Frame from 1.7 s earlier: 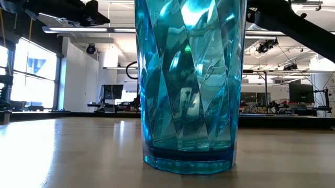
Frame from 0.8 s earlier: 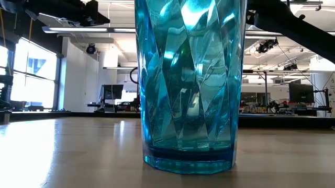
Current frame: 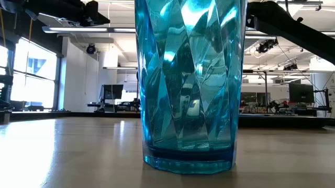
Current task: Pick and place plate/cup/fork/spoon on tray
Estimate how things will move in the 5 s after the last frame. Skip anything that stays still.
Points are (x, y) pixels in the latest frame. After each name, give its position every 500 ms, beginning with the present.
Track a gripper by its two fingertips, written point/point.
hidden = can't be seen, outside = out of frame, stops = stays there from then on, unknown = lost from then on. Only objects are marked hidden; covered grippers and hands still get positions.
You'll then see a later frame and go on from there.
robot's left gripper: (104, 22)/(110, 22) (104, 22)/(110, 22) (104, 22)/(110, 22) (104, 22)/(110, 22) (104, 22)/(110, 22) (108, 29)/(113, 27) (116, 34)/(120, 30) (118, 42)/(120, 35) (101, 61)/(102, 54) (25, 51)/(15, 36) outside
robot's right gripper: (169, 122)/(170, 122) (164, 121)/(165, 121) (168, 122)/(169, 122) (166, 121)/(177, 122) (144, 88)/(155, 90) (95, 56)/(109, 62) (48, 51)/(69, 61) (7, 62)/(36, 76) (3, 91)/(28, 92) (10, 99)/(33, 97) (7, 96)/(33, 96)

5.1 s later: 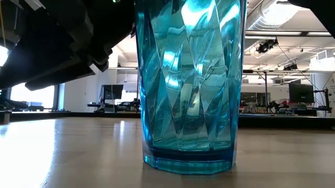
red-handled spoon: hidden hidden (32, 138) (50, 126) (62, 115) (63, 114) (97, 109) (122, 76) (137, 56) hidden hidden
robot's left gripper: outside outside outside (30, 129)/(29, 129) (39, 116)/(38, 116) (43, 109)/(40, 109) (69, 40)/(64, 36) (76, 25)/(74, 20) (72, 38)/(70, 35) (89, 30)/(91, 28) (104, 2)/outside
robot's right gripper: (4, 92)/(32, 94) (9, 90)/(37, 93) (7, 89)/(36, 92) (34, 113)/(55, 112) (51, 124)/(61, 123) (57, 125)/(58, 125) (87, 114)/(87, 114) (137, 76)/(137, 76) (154, 83)/(154, 83) (175, 97)/(176, 98) (175, 105)/(175, 105)

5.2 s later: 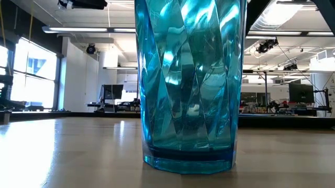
robot's right gripper: (173, 111)/(173, 111) (169, 114)/(169, 115) (172, 121)/(173, 121) (170, 118)/(171, 119) (168, 120)/(173, 122) (164, 105)/(171, 109) (164, 57)/(169, 63) (163, 9)/(165, 22) outside/(167, 11) outside/(160, 12) outside/(149, 2)

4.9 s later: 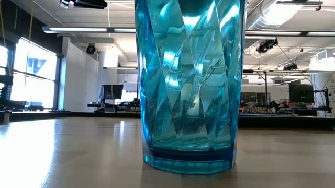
blue faceted cup: (191, 84) (191, 84) (191, 84) (191, 84) (191, 84) (192, 85) (192, 85) (193, 84) (205, 77) (220, 62) (215, 52)
robot's right gripper: outside/(157, 13) outside/(148, 14) outside/(163, 1) (162, 6)/(167, 22) (178, 19)/(180, 36) (186, 29)/(187, 43) outside/(177, 2) (193, 16)/(191, 35) (187, 33)/(187, 36) (208, 41)/(208, 42) (215, 24)/(215, 24)

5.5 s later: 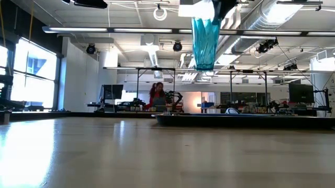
blue faceted cup: (206, 43) (226, 63) (257, 80) (268, 88) (267, 94) (262, 96) (266, 96) stops
robot's left gripper: (106, 6)/(107, 6) (107, 8)/(109, 9) (111, 11)/(113, 11) (115, 11)/(116, 11) (114, 12)/(116, 12) (114, 12)/(116, 12) (114, 12)/(116, 11) (114, 12)/(116, 11) (115, 12)/(117, 12) (119, 10)/(121, 9) (125, 9)/(126, 8)
robot's right gripper: (215, 30)/(215, 30) (230, 54)/(230, 54) (266, 66)/(266, 66) (276, 79)/(276, 79) (273, 83)/(273, 83) (269, 88)/(272, 88) (273, 87)/(280, 86) (266, 72)/(273, 72) (254, 71)/(261, 72) (231, 79)/(237, 81) (203, 60)/(207, 63)

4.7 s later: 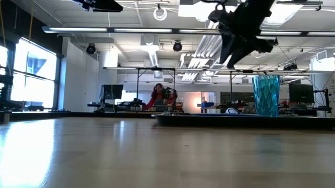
robot's left gripper: (121, 11)/(123, 10) (127, 7)/(128, 5) (133, 9)/(134, 8) (136, 12)/(138, 11) (138, 8)/(139, 7) (123, 2)/(123, 2) outside (114, 5)/(114, 5) (111, 9)/(111, 9) stops
robot's right gripper: (218, 72)/(224, 75) (201, 71)/(206, 74) (166, 71)/(171, 73) (176, 83)/(181, 84) (167, 71)/(167, 73) outside outside (248, 18)/(248, 18) (248, 22)/(248, 22) (250, 21)/(250, 21) (252, 21)/(252, 21)

